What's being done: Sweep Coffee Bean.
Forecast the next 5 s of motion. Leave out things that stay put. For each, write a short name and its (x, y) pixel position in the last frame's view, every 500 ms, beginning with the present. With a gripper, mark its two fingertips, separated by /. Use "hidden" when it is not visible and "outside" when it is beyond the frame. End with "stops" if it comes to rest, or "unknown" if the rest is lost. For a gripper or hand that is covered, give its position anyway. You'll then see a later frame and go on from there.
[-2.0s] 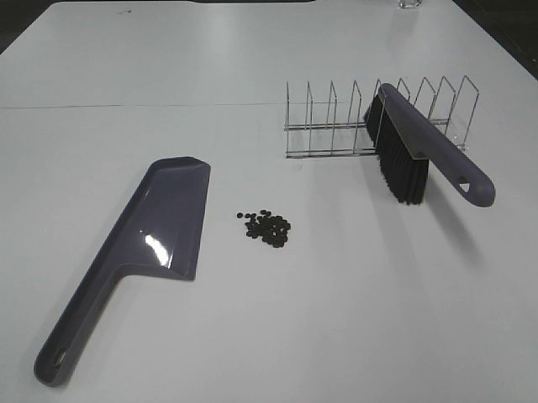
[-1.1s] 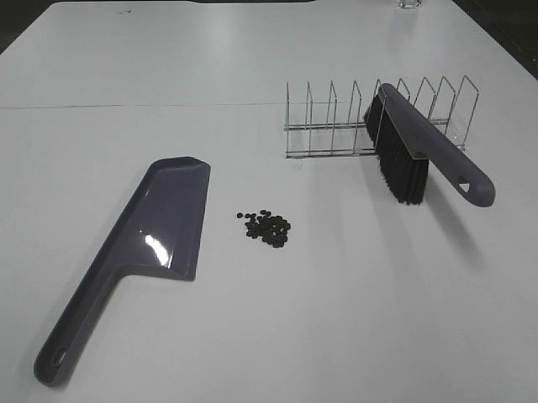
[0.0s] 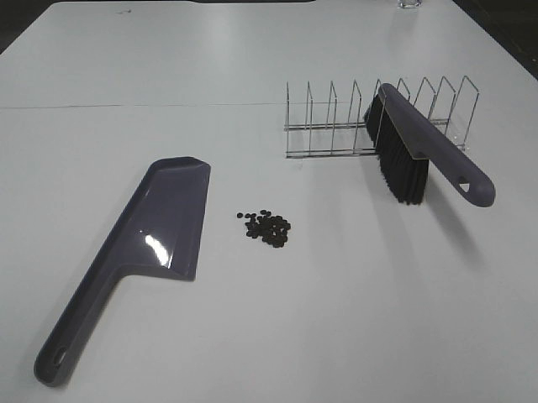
left gripper: outside outside outside outside outside outside outside (0, 260)/(44, 279) (29, 259)/(105, 277) (58, 275)/(131, 296) (77, 285)/(122, 297)

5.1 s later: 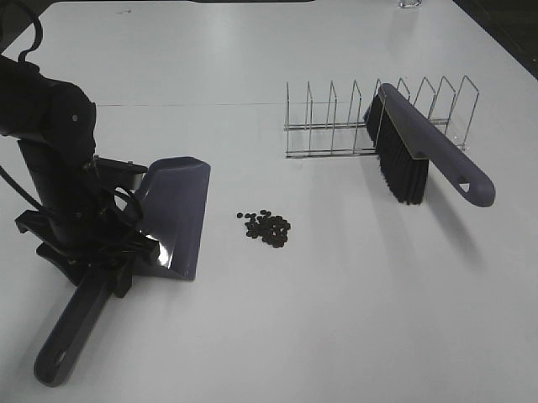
grey-purple dustpan: (136, 253) (139, 250) (135, 247) (127, 248) (134, 249) (139, 243) stops
left gripper: (80, 286)/(121, 297) (89, 282)/(120, 292) (86, 279)/(117, 288) (75, 278)/(106, 288) (82, 276)/(113, 287) (88, 270)/(119, 281) stops
right gripper: outside outside outside outside outside outside (519, 112)/(536, 109) (439, 105)/(515, 103) (393, 132)/(458, 130) (386, 145)/(439, 140) (398, 149)/(421, 144)

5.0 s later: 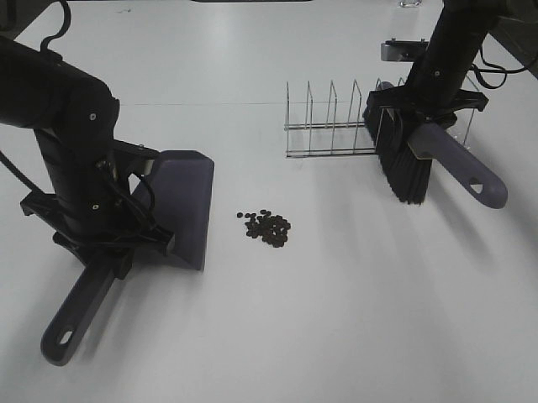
grey-purple dustpan: (141, 241) (142, 243) (134, 235) (141, 238) (153, 245) (161, 249) (161, 249) (158, 250) (152, 251) stops
grey-purple brush with black bristles: (425, 149) (439, 153) (469, 161) (468, 182) (455, 206) (441, 223) (381, 231) (308, 245) (248, 260) (221, 260) (215, 259)
pile of coffee beans: (267, 228) (267, 228) (267, 228) (267, 228) (267, 228) (267, 228) (267, 228) hidden hidden (187, 229) (180, 224)
left gripper: (91, 269)/(122, 279) (92, 271)/(123, 281) (83, 263)/(116, 273) (90, 265)/(121, 277) (102, 271)/(130, 284) (110, 275)/(137, 289) (110, 275)/(137, 289) (106, 277)/(134, 290) (100, 278)/(128, 292) stops
right gripper: (398, 149)/(421, 144) (409, 158)/(435, 151) (438, 167)/(467, 158) (437, 184)/(467, 176) (425, 206)/(454, 198) (411, 222)/(439, 214) (356, 233)/(381, 225) (284, 240)/(312, 235) (225, 240)/(256, 241) (200, 236)/(232, 239) (195, 234)/(227, 238)

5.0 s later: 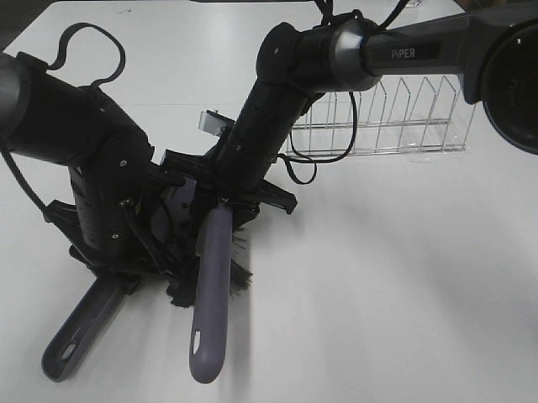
grey-purple brush with black bristles: (215, 259) (210, 233) (214, 230) (229, 214) (277, 201) (306, 163) (333, 171) (360, 183) (372, 199) (335, 227) (268, 250)
pile of coffee beans: (180, 224) (174, 218) (176, 217) (177, 218) (179, 218) (181, 218) (176, 218) (172, 219) stops
left gripper: (101, 280)/(129, 294) (105, 280)/(134, 293) (107, 280)/(135, 293) (108, 280)/(136, 293) (110, 279)/(139, 292) (113, 279)/(141, 291) (109, 280)/(139, 293) (106, 282)/(136, 294) stops
right gripper: (195, 234)/(227, 238) (194, 216)/(226, 219) (197, 214)/(229, 217) (209, 201)/(240, 201) (252, 193)/(282, 189) (277, 157)/(308, 150) (303, 166)/(333, 158) (330, 179)/(358, 170) (343, 196)/(369, 186) (307, 224)/(335, 216) (239, 241)/(269, 237)

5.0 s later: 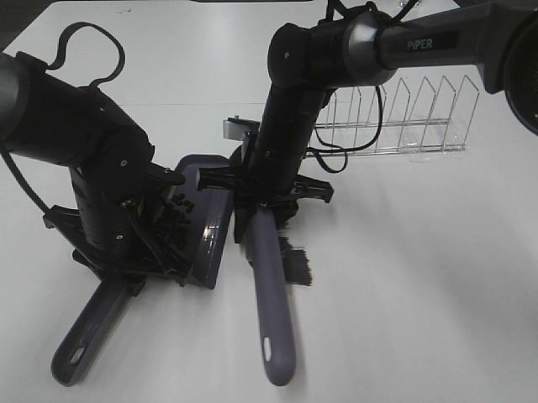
grey-purple dustpan: (154, 254) (154, 254) (154, 254) (154, 253) (152, 253) (146, 253) (140, 253) (136, 253) (134, 251) (137, 249) (137, 246)
grey-purple brush with black bristles: (268, 250) (210, 220) (231, 170) (268, 155) (286, 160) (272, 192) (259, 224) (232, 217) (195, 183) (208, 142) (272, 126)
pile of coffee beans: (172, 220) (171, 220) (171, 219) (171, 219) (169, 218) (163, 217) (158, 217) (155, 216) (154, 215) stops
left gripper: (104, 284)/(134, 296) (104, 284)/(134, 296) (104, 283)/(134, 296) (105, 282)/(135, 295) (102, 282)/(133, 295) (96, 283)/(126, 296) (89, 283)/(119, 296) (85, 282)/(116, 296) (84, 281)/(114, 294) (87, 279)/(116, 292) (87, 277)/(116, 290)
right gripper: (239, 241)/(269, 237) (185, 208)/(217, 208) (204, 168)/(236, 165) (244, 157)/(273, 152) (261, 163)/(289, 156) (245, 194)/(274, 189) (230, 225)/(260, 221) (202, 217)/(233, 214) (167, 184)/(198, 182) (182, 142)/(212, 139) (246, 126)/(276, 121)

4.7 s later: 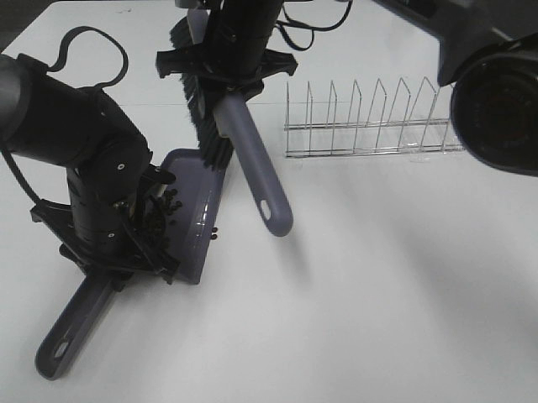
grey-purple dustpan: (138, 248) (136, 245) (103, 222) (113, 252) (115, 256) stops
grey-purple brush with black bristles: (229, 118) (310, 132) (316, 145) (314, 149) (309, 175) (337, 214) (298, 248) (223, 266) (224, 238) (230, 206) (235, 175)
pile of coffee beans: (159, 214) (154, 210) (121, 186) (133, 218) (136, 222) stops
left gripper: (88, 278)/(118, 291) (85, 276)/(115, 288) (50, 254)/(83, 265) (64, 284)/(96, 295) (66, 287)/(97, 300) stops
right gripper: (203, 120)/(233, 116) (283, 132)/(313, 125) (290, 144)/(320, 138) (288, 150)/(319, 143) (283, 175)/(314, 168) (310, 217)/(338, 207) (273, 253)/(300, 242) (190, 263)/(221, 257) (191, 237)/(223, 230) (199, 208)/(230, 201) (207, 180)/(237, 172)

